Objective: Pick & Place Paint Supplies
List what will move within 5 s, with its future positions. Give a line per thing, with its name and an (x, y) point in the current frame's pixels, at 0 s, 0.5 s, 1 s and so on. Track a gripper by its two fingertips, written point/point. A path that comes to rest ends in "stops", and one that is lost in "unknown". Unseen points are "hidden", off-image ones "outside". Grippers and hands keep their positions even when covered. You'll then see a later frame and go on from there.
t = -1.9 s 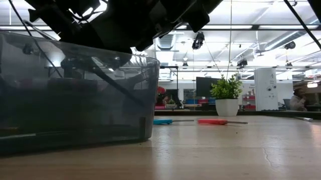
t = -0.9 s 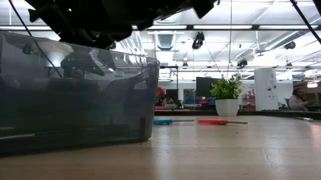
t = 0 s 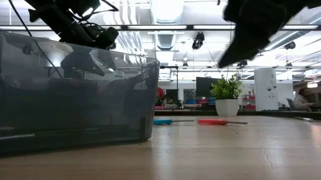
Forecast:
robot's right gripper: (216, 65)/(216, 67) (280, 91)/(284, 91) (279, 94)/(285, 95) (273, 97)/(280, 98) (295, 115)/(304, 116) (309, 118)/(318, 118) (305, 119)/(313, 119) (303, 122)/(312, 121) (302, 122)/(311, 122) (307, 123)/(307, 123) (307, 123)/(307, 123)

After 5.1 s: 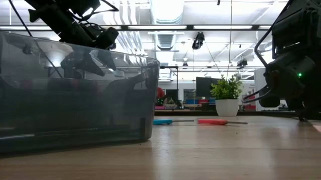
black paintbrush: (301, 118) (300, 118) (297, 115) (280, 98) (241, 55) (197, 29) (153, 8) (159, 3) (148, 4) (110, 15) (70, 42)
robot's right gripper: (307, 123)/(307, 123) (305, 122)/(305, 122) (302, 116)/(302, 116) (287, 100)/(287, 100) (242, 72)/(242, 72) (200, 35)/(200, 35) (168, 11)/(169, 11) (170, 0)/(170, 0) outside (135, 3)/(135, 3) (101, 54)/(101, 54)

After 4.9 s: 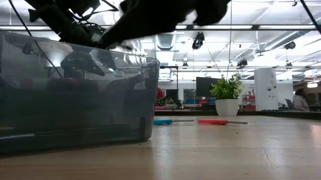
black paintbrush: (73, 35) (60, 64) (61, 76) (63, 121) (61, 129) stops
robot's right gripper: (107, 40)/(107, 40) (98, 68)/(98, 68) (99, 71)/(99, 71) (101, 70)/(99, 72) (93, 58)/(91, 60) (100, 23)/(98, 28) (150, 13)/(148, 18) (190, 75)/(192, 75) (201, 102)/(202, 102) (201, 121)/(202, 120) (203, 125)/(204, 124)

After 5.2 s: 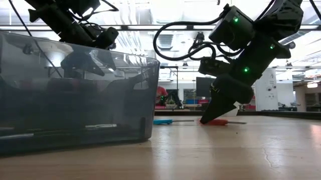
red-handled scissors: (220, 122) (222, 122) (205, 79) (188, 37) (141, 10) (89, 1) hidden hidden (131, 17) (126, 46) (116, 93)
robot's right gripper: (203, 126)/(204, 124) (204, 126)/(204, 126) (199, 99)/(199, 99) (180, 25)/(180, 26) outside outside outside outside outside outside (98, 48)/(98, 48)

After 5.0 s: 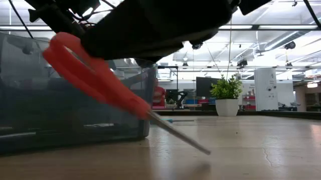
dark blue paintbrush: (63, 132) (64, 133) (66, 134) (67, 135) stops
black paintbrush: (60, 129) (65, 131) (73, 134) (76, 135) (79, 137) stops
red-handled scissors: (116, 93) (101, 107) (98, 131) (90, 146) (83, 161) stops
translucent grey plastic bin: (74, 95) (77, 94) (82, 92) stops
robot's right gripper: (98, 48)/(98, 48) (90, 64)/(90, 64) (68, 93)/(68, 93) (64, 49)/(64, 49) (91, 54)/(91, 54) outside outside outside outside outside outside

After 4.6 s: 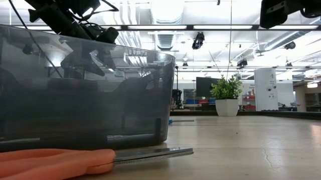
robot's left gripper: (105, 74)/(116, 69) (106, 75)/(117, 69) (122, 15)/outside outside outside outside outside outside outside (21, 24)/outside (13, 48)/outside

